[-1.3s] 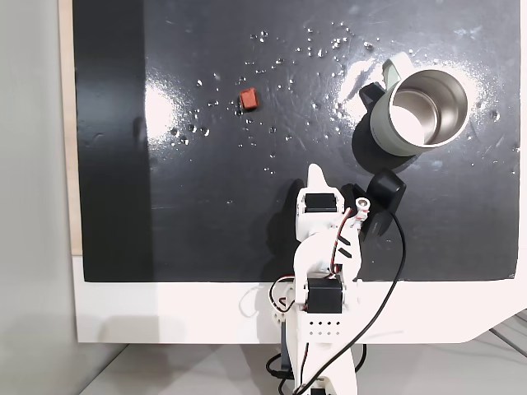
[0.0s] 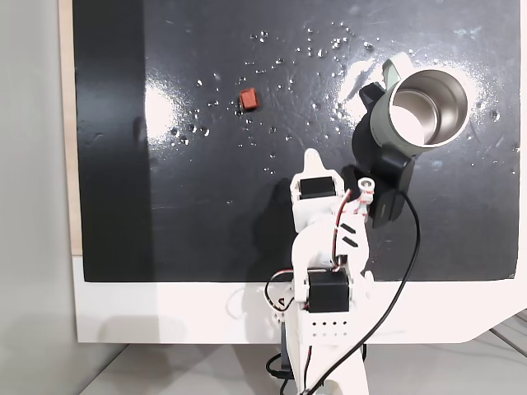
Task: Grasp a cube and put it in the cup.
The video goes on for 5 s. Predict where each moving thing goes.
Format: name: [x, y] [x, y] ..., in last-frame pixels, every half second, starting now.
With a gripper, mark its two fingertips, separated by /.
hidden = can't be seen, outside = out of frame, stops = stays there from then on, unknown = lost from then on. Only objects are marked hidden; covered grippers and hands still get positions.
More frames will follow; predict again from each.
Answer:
gripper: [314, 152]/[314, 152] [291, 109]/[291, 109] [263, 98]/[263, 98] [259, 95]/[259, 95] [259, 97]/[256, 81] [257, 109]/[247, 72] [258, 112]/[250, 78] [259, 113]/[253, 91] [260, 114]/[257, 104] [260, 87]/[259, 74] [300, 67]/[301, 53]

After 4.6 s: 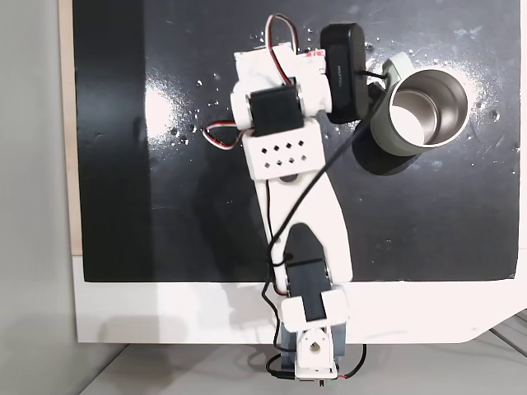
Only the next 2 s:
gripper: [267, 80]/[266, 67] [315, 70]/[316, 56] [443, 110]/[451, 97] [442, 126]/[448, 114] [440, 126]/[457, 93]

